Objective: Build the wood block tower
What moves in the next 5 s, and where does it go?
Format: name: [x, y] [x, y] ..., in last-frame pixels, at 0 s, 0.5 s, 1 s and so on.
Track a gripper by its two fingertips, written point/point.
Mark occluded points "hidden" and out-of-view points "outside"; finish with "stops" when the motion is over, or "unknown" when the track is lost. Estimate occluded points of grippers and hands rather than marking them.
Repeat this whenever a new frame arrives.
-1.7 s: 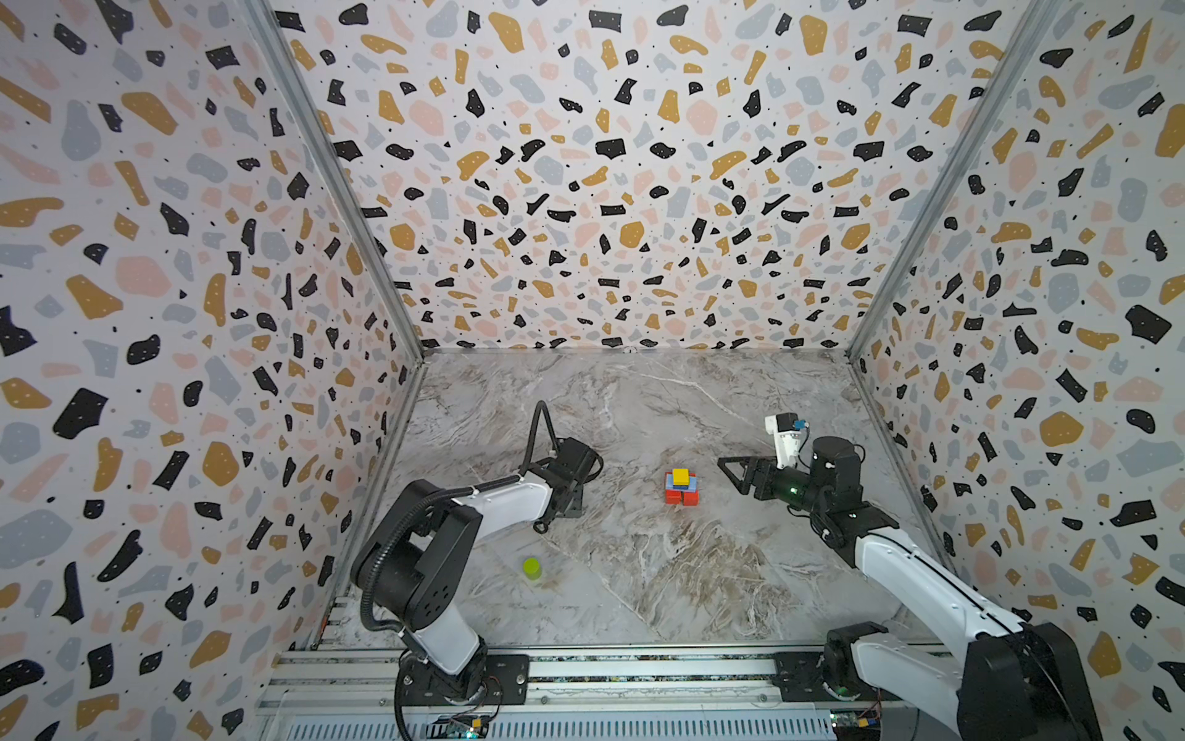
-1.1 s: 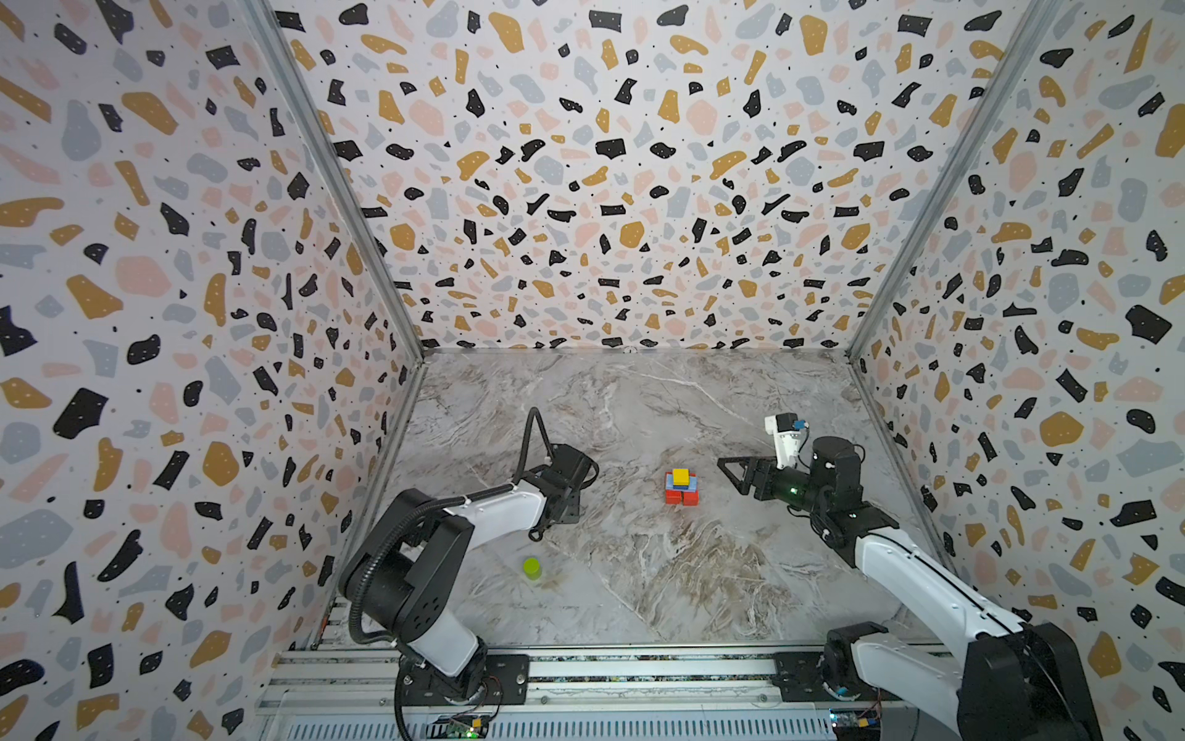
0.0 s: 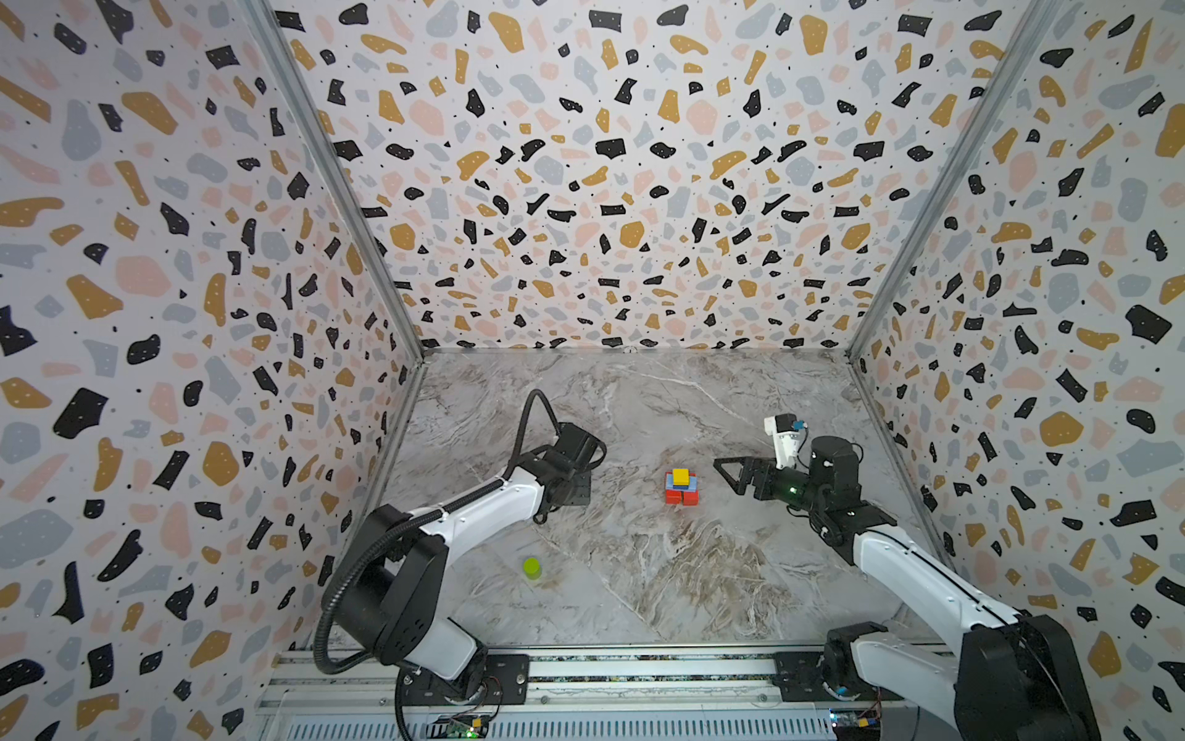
robot's left gripper: [564, 486]/[576, 486] [601, 456]/[613, 457] [629, 452]/[641, 452] [663, 453]/[675, 453] [674, 452]/[687, 452] [679, 460]/[691, 459] stops
robot's right gripper: [716, 462]/[743, 463] [723, 458]/[750, 464] [734, 460]/[760, 476] [742, 458]/[767, 477] stops

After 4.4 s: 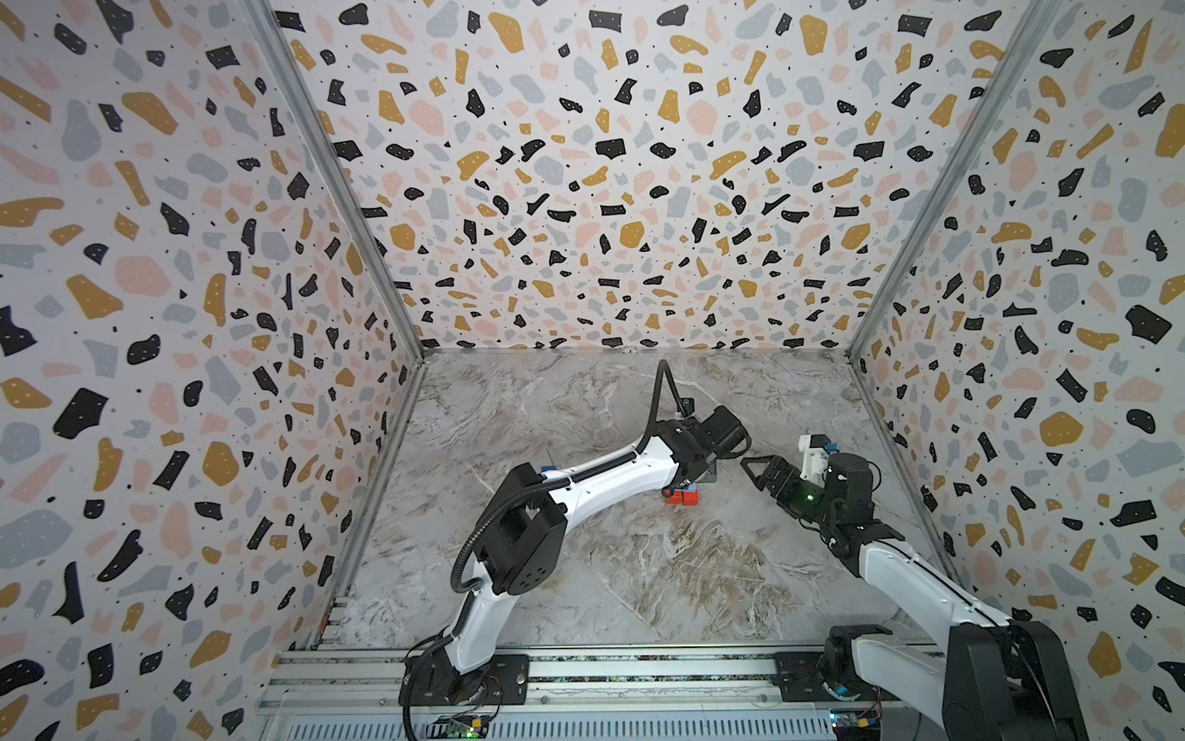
robot's left gripper: [681, 464]/[694, 464] [679, 465]/[692, 464] [678, 466]/[692, 466] [668, 458]/[708, 458] [609, 448]/[659, 445] [511, 474]/[558, 457] [464, 511]/[503, 482] [464, 528]/[499, 497] stops
robot's right gripper: [744, 461]/[766, 482] [744, 461]/[766, 482] [743, 462]/[766, 482] [742, 462]/[765, 482] [741, 461]/[767, 474] [682, 430]/[712, 428] [600, 433]/[630, 427] [542, 465]/[571, 456] [536, 471]/[562, 463] [532, 474]/[555, 466] [544, 475]/[562, 468]

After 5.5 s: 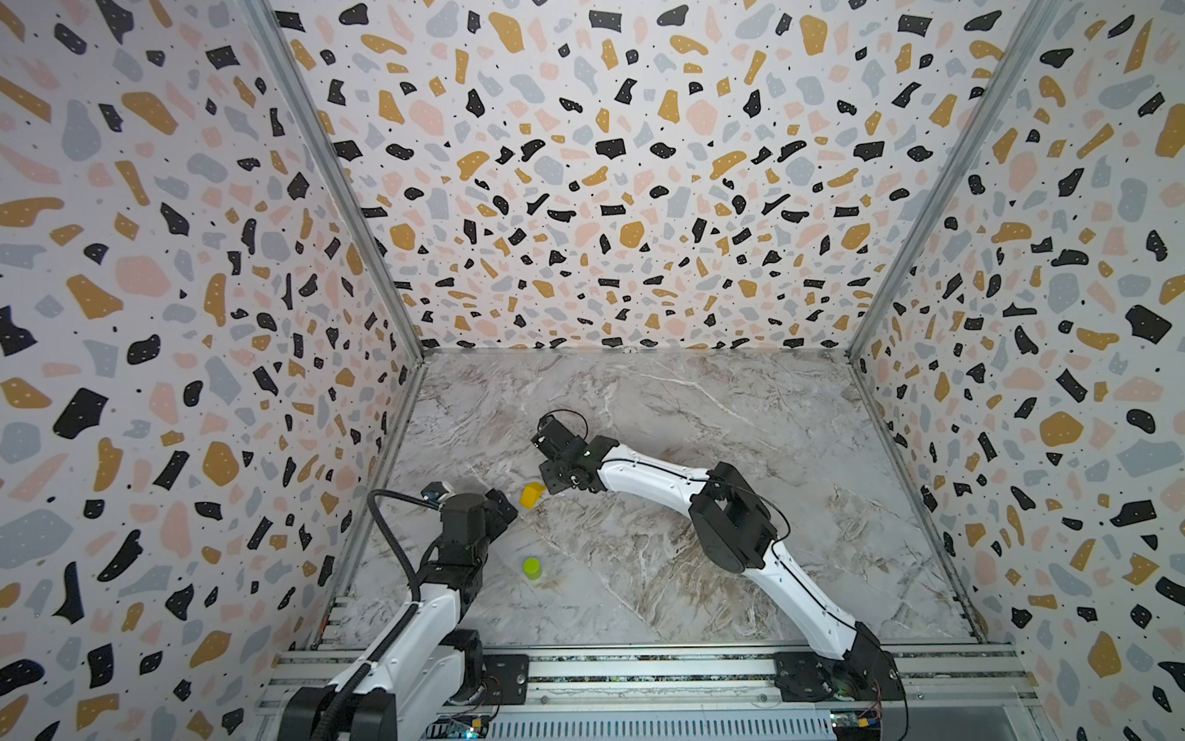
robot's left gripper: [465, 523]/[500, 493] [478, 519]/[513, 493] [503, 491]/[542, 471] [513, 500]/[552, 482] [519, 500]/[557, 484] [519, 500]/[557, 484] [519, 501]/[557, 484] [519, 501]/[557, 484] [519, 501]/[557, 484] [519, 501]/[557, 485] [520, 488]/[556, 473]
robot's right gripper: [551, 473]/[564, 467] [567, 454]/[580, 449] [627, 414]/[643, 412] [672, 451]/[688, 451] [676, 469]/[692, 470] [675, 466]/[691, 467] [675, 467]/[691, 468] [674, 469]/[690, 470] [674, 470]/[690, 471] [672, 471]/[693, 472] [675, 456]/[698, 457]

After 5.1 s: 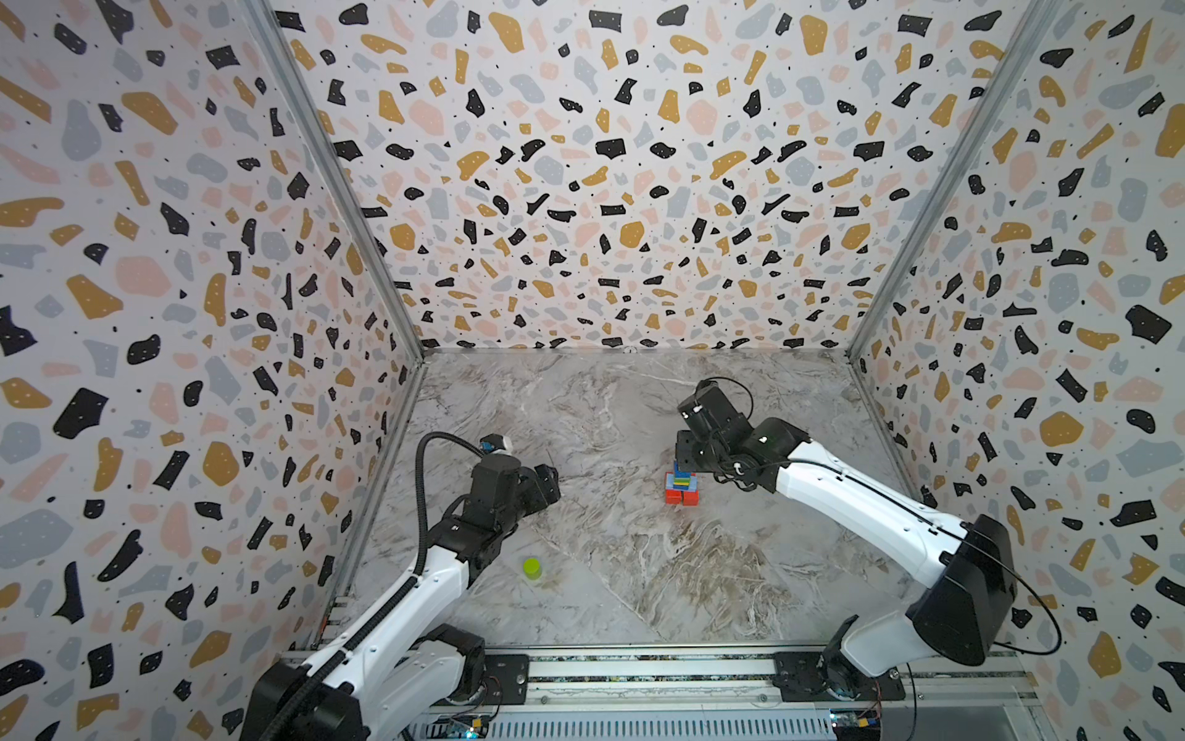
robot's left gripper: [522, 485]/[556, 472] [514, 507]/[542, 497] [529, 539]/[560, 531] [522, 561]/[552, 551] [522, 569]/[547, 561] [527, 568]/[545, 562] [536, 556]/[548, 552] [576, 478]/[589, 478] [612, 444]/[624, 446] [660, 437]/[672, 440] [680, 447]/[692, 450]
robot's right gripper: [678, 448]/[701, 449] [697, 441]/[717, 441] [697, 438]/[721, 437] [701, 440]/[727, 440] [701, 439]/[726, 438] [701, 443]/[725, 442] [697, 443]/[730, 443] [712, 440]/[744, 444] [730, 448]/[762, 457] [743, 447]/[772, 460] [743, 444]/[772, 457]

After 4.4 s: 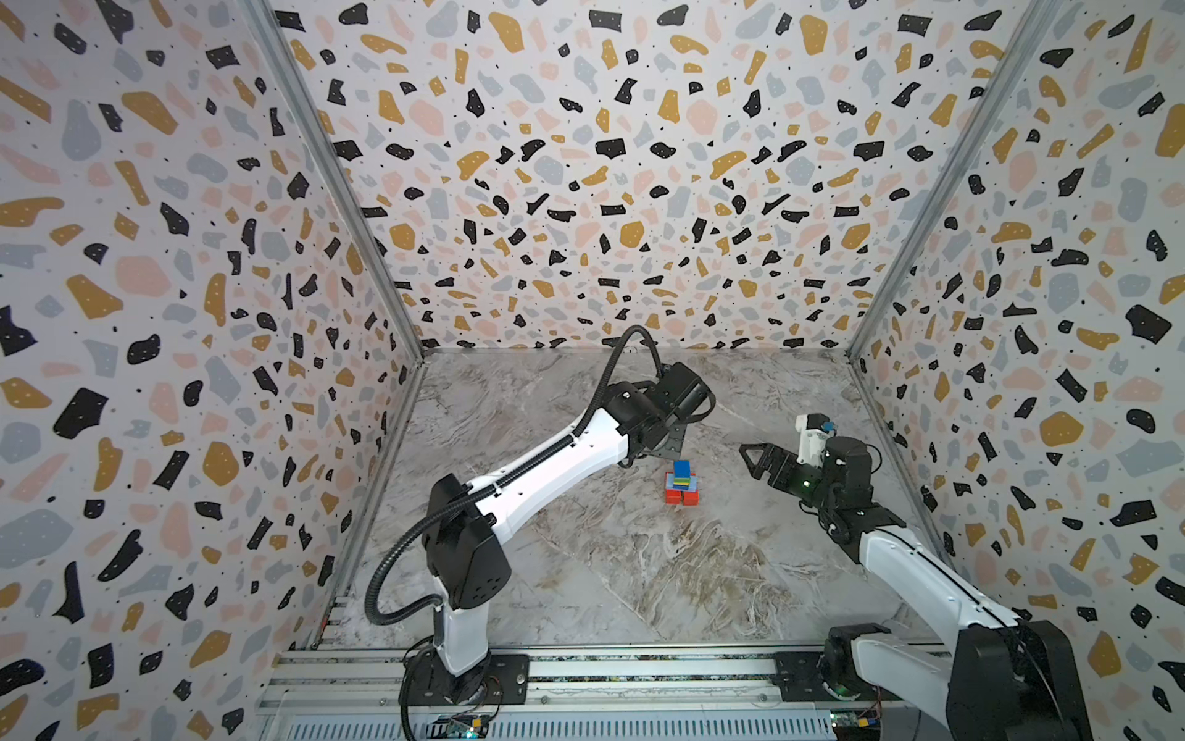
robot's left gripper: [652, 436]/[664, 439] [678, 445]/[690, 449] [682, 452]/[694, 455] stops

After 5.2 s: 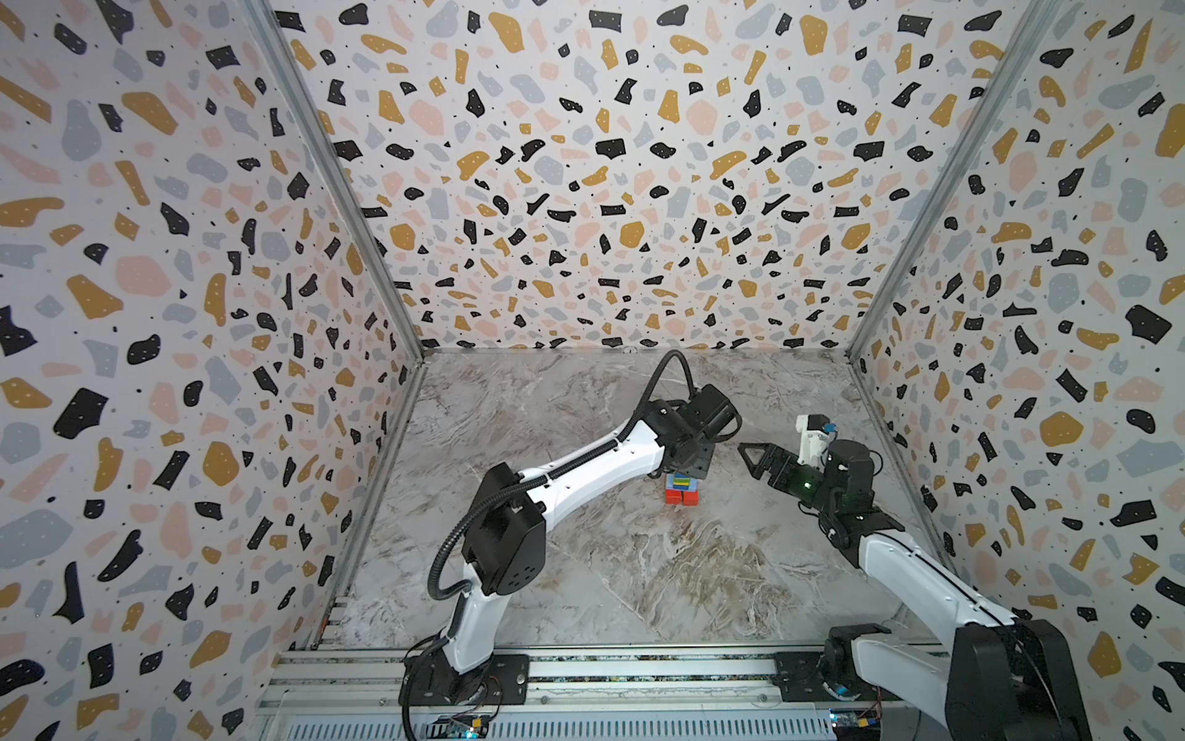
robot's left gripper: [678, 456]/[695, 461] [659, 444]/[706, 457] [578, 401]/[620, 402] [523, 459]/[556, 453] [509, 497]/[550, 490] [507, 507]/[546, 500] [504, 497]/[537, 489] [517, 492]/[532, 488] [520, 483]/[532, 480] [548, 436]/[560, 434] [625, 419]/[638, 422]
robot's right gripper: [741, 446]/[768, 459] [741, 447]/[768, 460] [747, 447]/[776, 459] [750, 421]/[781, 433] [740, 441]/[770, 452] [738, 449]/[768, 460] stops

